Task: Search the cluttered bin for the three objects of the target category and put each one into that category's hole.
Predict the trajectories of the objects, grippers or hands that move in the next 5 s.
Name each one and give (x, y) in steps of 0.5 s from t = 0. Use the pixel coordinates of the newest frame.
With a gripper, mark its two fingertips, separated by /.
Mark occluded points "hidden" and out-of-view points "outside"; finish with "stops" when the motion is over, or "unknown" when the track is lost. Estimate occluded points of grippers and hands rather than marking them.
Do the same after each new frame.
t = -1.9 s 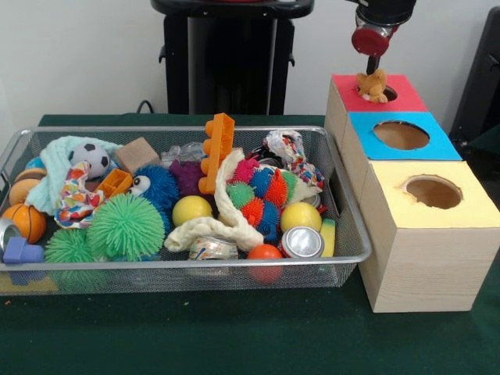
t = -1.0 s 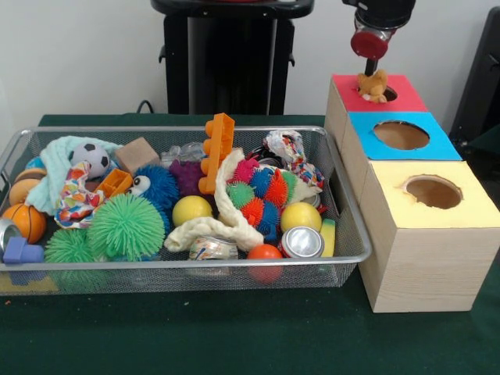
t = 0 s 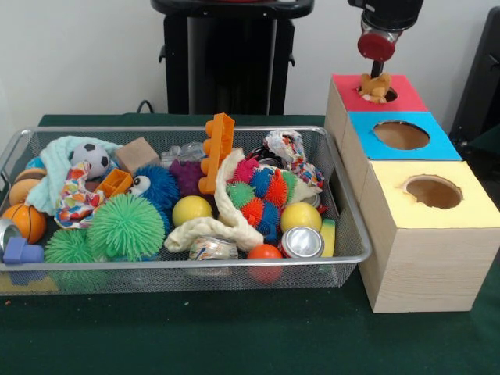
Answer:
gripper: (378, 77)/(378, 77) (380, 82)/(380, 82) (383, 89)/(383, 89) (380, 90)/(380, 90) (372, 87)/(372, 87) (356, 68)/(356, 68) (327, 76)/(327, 76) (279, 115)/(279, 115) (274, 159)/(274, 159) (284, 187)/(284, 187) (271, 195)/(271, 195)

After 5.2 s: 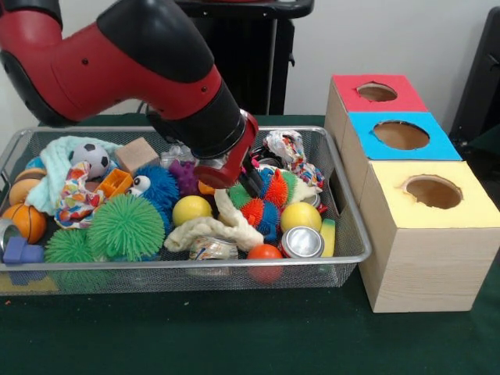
large green spiky ball: (126, 228) (126, 228) (126, 228) (126, 230) (127, 231) (124, 232) (117, 233) (113, 235) (112, 235) (111, 233) (113, 230)
colourful polka-dot cloth: (77, 199) (77, 199) (77, 199) (77, 199) (77, 199) (75, 200) (68, 201) (65, 202) (63, 202) (63, 202) (67, 199)
gripper: (262, 194)/(262, 194) (223, 186)/(223, 186) (179, 219)/(179, 219) (163, 243)/(162, 247) (167, 234)/(161, 259) (160, 234)/(154, 259) (143, 243)/(136, 268) (142, 247)/(137, 272) (139, 248)/(134, 273) (139, 247)/(134, 272) (135, 207)/(132, 230)

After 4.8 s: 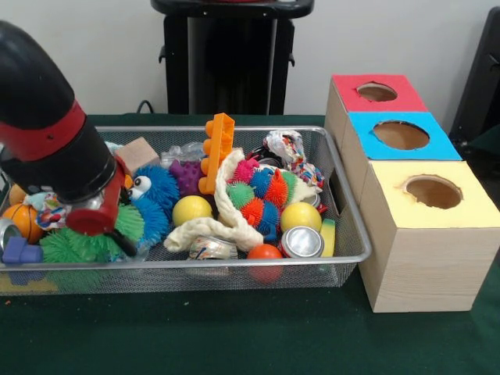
large green spiky ball: (109, 230) (120, 230) (122, 229) stops
colourful polka-dot cloth: (63, 201) (73, 197) (74, 198) (74, 198) (74, 198) (74, 198) (73, 199) (63, 208) (55, 216) (59, 211) (58, 206)
gripper: (140, 231)/(137, 255) (116, 162)/(112, 183) (92, 124)/(86, 145) (100, 132)/(95, 153) (113, 160)/(109, 182) (128, 174)/(125, 197) (123, 177)/(120, 199) (95, 175)/(89, 196) (76, 180)/(68, 201) (77, 189)/(70, 210) (74, 189)/(66, 210)

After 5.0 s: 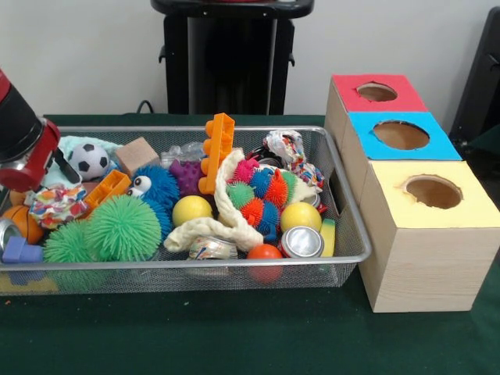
mint green cloth: (62, 169) (60, 167) (60, 164) (67, 152) (111, 131) (182, 118) (211, 116) (205, 123) (211, 125) (221, 130) (232, 137)
colourful polka-dot cloth: (58, 206) (55, 202) (57, 197) (87, 166) (166, 112) (249, 88) (283, 91) (277, 105) (283, 116) (302, 129) (316, 145)
long orange toy brick: (217, 154) (217, 154) (217, 154) (217, 154) (217, 154) (217, 155) (217, 155) (216, 155) (218, 157) (223, 160) (227, 163)
gripper: (74, 189)/(66, 210) (68, 194)/(61, 212) (63, 202)/(62, 203) (76, 166)/(76, 167) (137, 106)/(137, 106) (230, 79)/(231, 80) (267, 78)/(268, 79) (260, 94)/(260, 95) (266, 101)/(266, 102) (283, 114)/(284, 115) (302, 131)/(303, 132)

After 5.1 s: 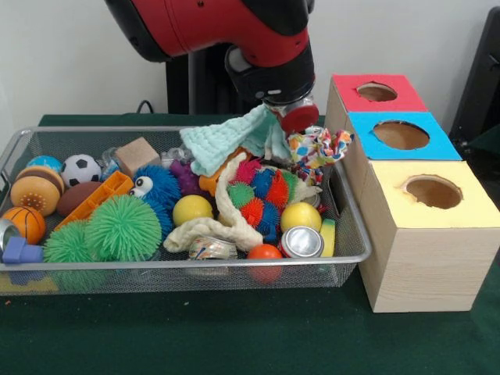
mint green cloth: (234, 138) (241, 151) (253, 162) (268, 171) (269, 171) (270, 171) (277, 169) stops
colourful polka-dot cloth: (319, 148) (324, 182) (334, 210) (341, 233) (341, 235) (342, 235) (333, 237) stops
silver can: (302, 246) (302, 247) (302, 251) (289, 251) (283, 251) stops
smooth red-orange ball: (265, 263) (264, 263) (261, 264) (247, 264) (242, 264) stops
gripper: (307, 146)/(307, 147) (311, 179)/(311, 179) (329, 208)/(330, 209) (337, 223)/(338, 224) (335, 212)/(343, 235) (338, 210)/(345, 233) (310, 184)/(314, 208) (250, 125)/(247, 147) (229, 109)/(223, 130) (243, 117)/(238, 136) (228, 118)/(220, 136)

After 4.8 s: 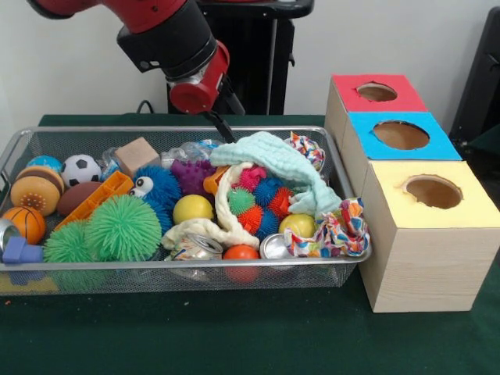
gripper: (242, 118)/(237, 137) (227, 117)/(219, 136) (217, 115)/(209, 133) (212, 116)/(204, 134) (206, 117)/(200, 134) (204, 122)/(207, 138) (190, 128)/(193, 145) (179, 129)/(182, 147) (168, 125)/(172, 144) (150, 135)/(153, 155) (131, 150)/(132, 171)

